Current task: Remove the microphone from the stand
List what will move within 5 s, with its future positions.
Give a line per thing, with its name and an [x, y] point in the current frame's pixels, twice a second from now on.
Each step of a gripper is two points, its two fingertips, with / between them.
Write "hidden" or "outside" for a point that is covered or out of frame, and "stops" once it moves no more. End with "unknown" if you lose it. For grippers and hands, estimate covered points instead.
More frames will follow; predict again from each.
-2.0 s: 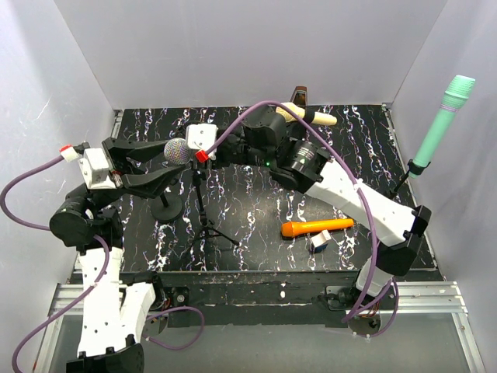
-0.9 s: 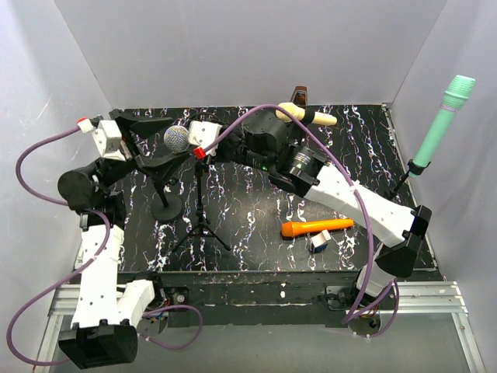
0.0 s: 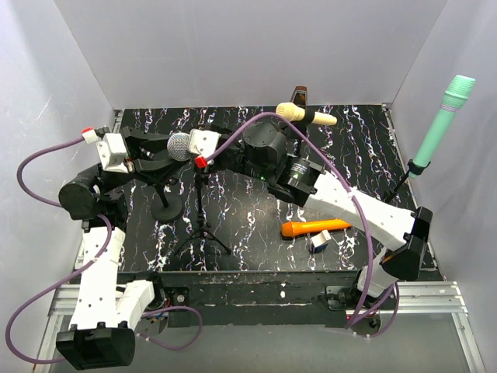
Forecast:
black microphone with silver head: [200, 143] [197, 154] [201, 161] [216, 143] [201, 148] [197, 144] [193, 151] [178, 185] [163, 201] [157, 189] [159, 169]
black tripod stand with shock mount: [202, 195] [202, 200] [206, 202] [212, 196] [206, 197] [204, 195] [202, 196] [209, 195] [210, 197] [205, 201] [207, 200]
robot's left gripper: [185, 138]/[191, 154] [183, 153]/[189, 169] [175, 173]/[183, 186] [168, 177]/[184, 200] [159, 131]/[185, 165] [179, 131]/[192, 156] [178, 143]/[187, 163] [171, 174]/[184, 197] [155, 196]/[174, 214] [145, 181]/[164, 197] [148, 156]/[166, 172]
robot's right gripper: [190, 151]/[195, 131] [188, 157]/[194, 135] [197, 162]/[204, 139] [212, 150]/[218, 131] [201, 155]/[206, 136] [198, 151]/[204, 133] [196, 155]/[205, 130] [206, 153]/[216, 129] [200, 161]/[207, 138] [186, 184]/[189, 161] [171, 195]/[170, 166]

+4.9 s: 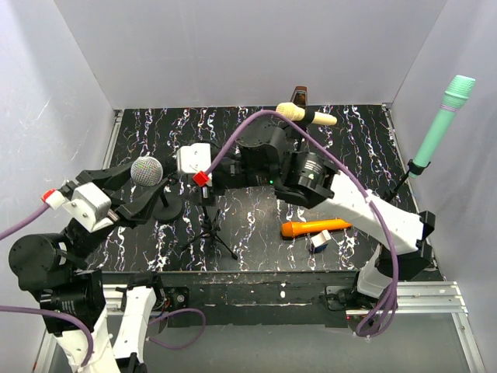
black microphone with silver head: [159, 169] [159, 166] [194, 125] [264, 111] [307, 181] [320, 188] [320, 194] [319, 200] stops
black tripod stand with shock mount: [207, 200] [207, 200] [207, 200] [207, 200] [207, 200] [207, 200] [207, 200] [207, 200] [207, 200] [210, 198] [208, 178]
robot's left gripper: [146, 157]/[165, 173] [149, 153]/[166, 169] [121, 148]/[166, 182] [138, 168]/[177, 200] [155, 180]/[186, 213] [162, 135]/[181, 160] [166, 135]/[185, 162] [168, 144]/[188, 168] [182, 142]/[195, 164] [210, 145]/[214, 156] [202, 126]/[209, 131]
robot's right gripper: [176, 195]/[174, 167] [152, 180]/[153, 161] [179, 138]/[183, 121] [231, 112]/[239, 95] [307, 184]/[310, 172] [325, 188]/[326, 178] [324, 197]/[324, 188] [328, 209]/[327, 192] [324, 206]/[325, 187] [309, 200]/[314, 177] [270, 163]/[282, 145]

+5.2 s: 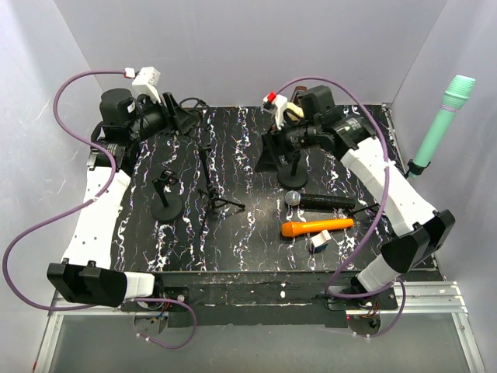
black tripod stand with shock mount: [207, 166] [207, 157] [207, 155] [207, 154] [207, 154] [204, 154] [201, 154] [204, 154] stops
cream microphone: [305, 116] [305, 115] [305, 113] [305, 112] [304, 114] [298, 118] [292, 121] [295, 113] [298, 111] [296, 115] [300, 115]
robot's left gripper: [188, 117]/[197, 117] [176, 112]/[184, 106] [174, 111]/[181, 104] [174, 110]/[182, 103] [174, 111]/[182, 104] [173, 111]/[181, 104] [162, 114]/[169, 107] [172, 113]/[178, 107] [174, 116]/[181, 110] [173, 119]/[180, 113] [173, 120]/[180, 115]
robot's right gripper: [254, 169]/[264, 157] [225, 171]/[235, 166] [215, 168]/[222, 167] [215, 168]/[220, 168] [215, 173]/[221, 172] [216, 174]/[218, 174] [217, 169]/[218, 165] [221, 175]/[222, 154] [217, 175]/[222, 162] [217, 191]/[225, 183] [220, 187]/[228, 181]

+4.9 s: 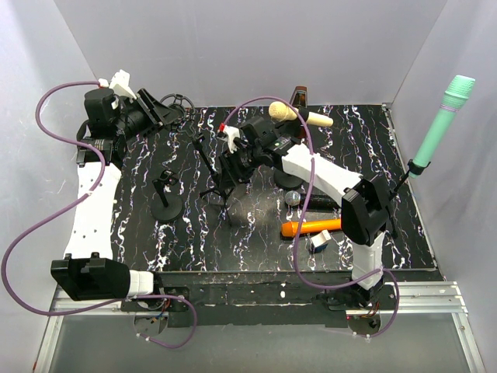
cream microphone: [300, 116] [299, 116] [295, 121] [290, 121] [288, 108] [287, 111] [287, 109] [287, 107] [285, 113] stops
black round-base microphone stand: [291, 154] [291, 154] [290, 156] [287, 156] [283, 150] stops
robot's right gripper: [220, 188]/[228, 182] [215, 179]/[222, 173] [218, 181]/[219, 180] [220, 181]/[219, 176] [221, 186]/[221, 169] [221, 184]/[224, 170] [218, 189]/[222, 180] [219, 183]/[220, 180] [222, 174]/[222, 170] [236, 178]/[237, 166] [227, 184]/[231, 171]

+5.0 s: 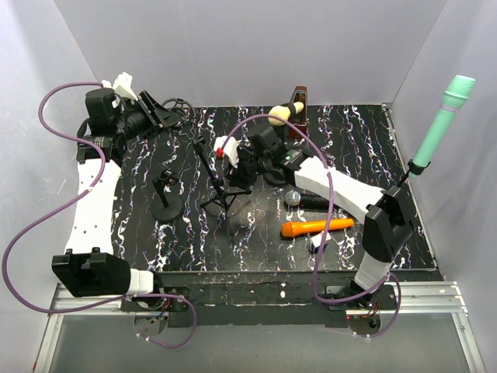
black tripod stand with shock mount: [205, 162] [205, 162] [206, 162] [204, 157] [198, 137] [196, 137] [199, 143] stops
cream microphone: [285, 113] [285, 111] [285, 107] [283, 110] [283, 110] [283, 110] [283, 111] [284, 114] [284, 117] [278, 119] [274, 124]
black round-base microphone stand: [280, 152] [280, 152] [280, 150] [280, 150] [280, 150] [280, 150] [279, 151] [279, 153] [278, 155] [275, 158] [269, 162]
robot's left gripper: [174, 123]/[181, 118] [174, 123]/[181, 118] [173, 123]/[180, 118] [174, 114]/[181, 109] [171, 88]/[179, 88] [159, 86]/[184, 86] [163, 63]/[188, 73] [272, 115]/[287, 138] [268, 119]/[288, 140] [258, 125]/[277, 148] [251, 129]/[270, 149]
robot's right gripper: [229, 185]/[232, 171] [220, 187]/[226, 177] [224, 186]/[232, 177] [233, 198]/[236, 187] [245, 203]/[246, 192] [258, 205]/[258, 194] [286, 195]/[290, 182] [312, 140]/[323, 136] [303, 133]/[312, 126] [270, 127]/[275, 113] [263, 125]/[266, 114]

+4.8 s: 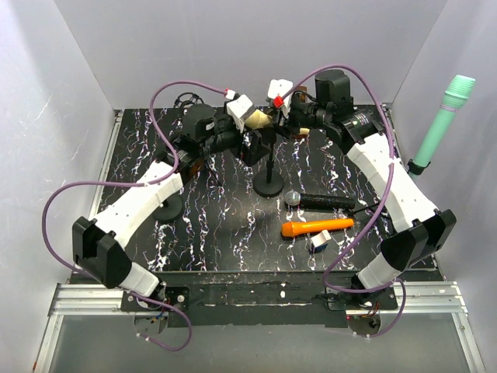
cream microphone: [275, 124] [273, 124] [270, 124] [272, 124] [274, 124] [276, 110] [263, 126] [252, 136] [249, 138] [246, 138] [244, 137]
black round-base microphone stand: [269, 162] [269, 162] [269, 162] [269, 162] [269, 168] [283, 168] [262, 180] [253, 185] [252, 185] stops
orange microphone: [316, 227] [316, 227] [316, 227] [316, 227] [316, 227] [316, 227] [312, 241] stops
robot's left gripper: [252, 129]/[271, 150] [248, 127]/[265, 149] [254, 127]/[267, 149] [259, 134]/[265, 146] [258, 137]/[263, 148] [251, 136]/[254, 148] [246, 150]/[256, 166] [237, 144]/[248, 161] [240, 151]/[246, 164] [237, 150]/[245, 162] [233, 140]/[243, 153]
robot's right gripper: [264, 126]/[267, 115] [261, 127]/[266, 113] [283, 128]/[288, 108] [279, 137]/[281, 123] [278, 139]/[280, 131] [279, 122]/[283, 112] [265, 145]/[270, 137] [257, 148]/[261, 139] [254, 152]/[257, 142] stops

